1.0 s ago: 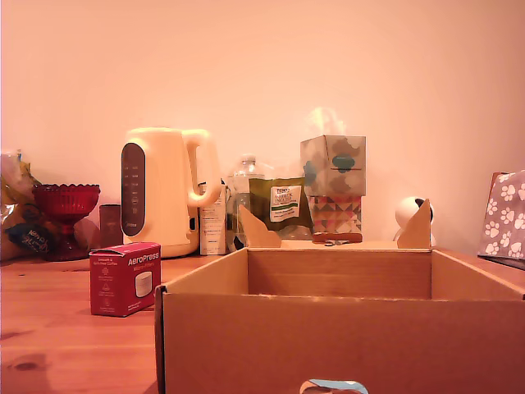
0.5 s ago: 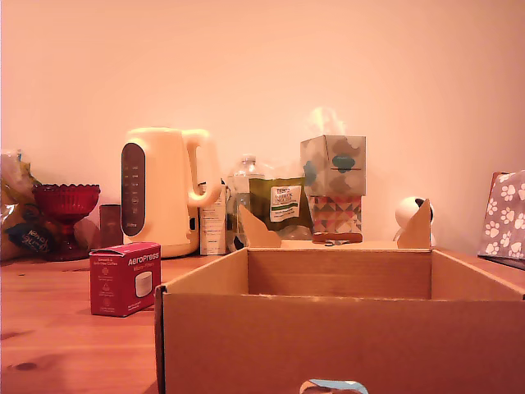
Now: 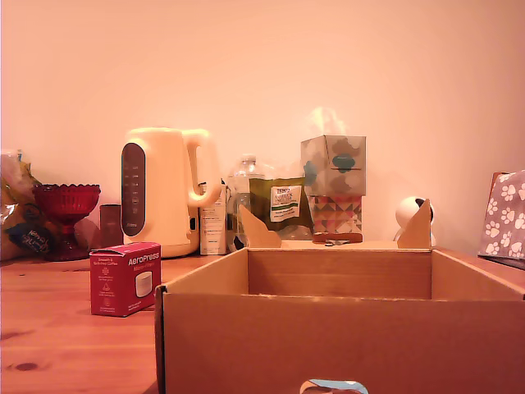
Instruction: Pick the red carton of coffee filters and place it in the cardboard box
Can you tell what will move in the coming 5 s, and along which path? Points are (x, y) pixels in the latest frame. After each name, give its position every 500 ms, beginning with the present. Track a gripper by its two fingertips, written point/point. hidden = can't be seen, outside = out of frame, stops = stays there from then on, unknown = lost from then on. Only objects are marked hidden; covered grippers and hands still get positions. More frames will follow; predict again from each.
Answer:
red AeroPress coffee filter carton: (125, 279) (125, 279) (125, 279) (125, 279) (125, 279) (121, 278) (126, 198) (182, 164) (279, 161) (323, 215) (329, 276)
black robot gripper: outside (21, 154)/(17, 157) (79, 172)/(68, 174) (130, 210)/(100, 211) (157, 256)/(103, 255) (143, 282)/(106, 279) (141, 210)/(110, 209) (196, 172)/(166, 175) (296, 168)/(267, 172) (341, 225)/(312, 223) (359, 247)/(315, 251)

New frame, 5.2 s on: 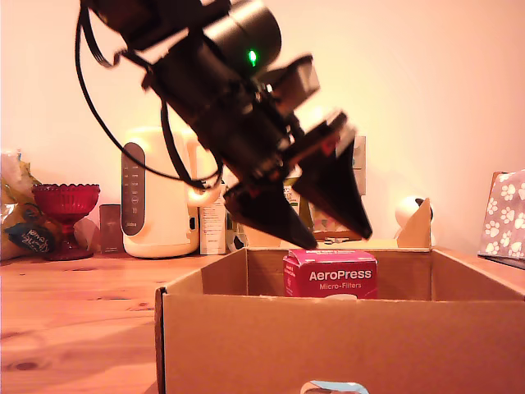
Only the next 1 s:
black robot gripper: (368, 235)/(315, 245) (300, 163)/(288, 170) (195, 135)/(189, 139)

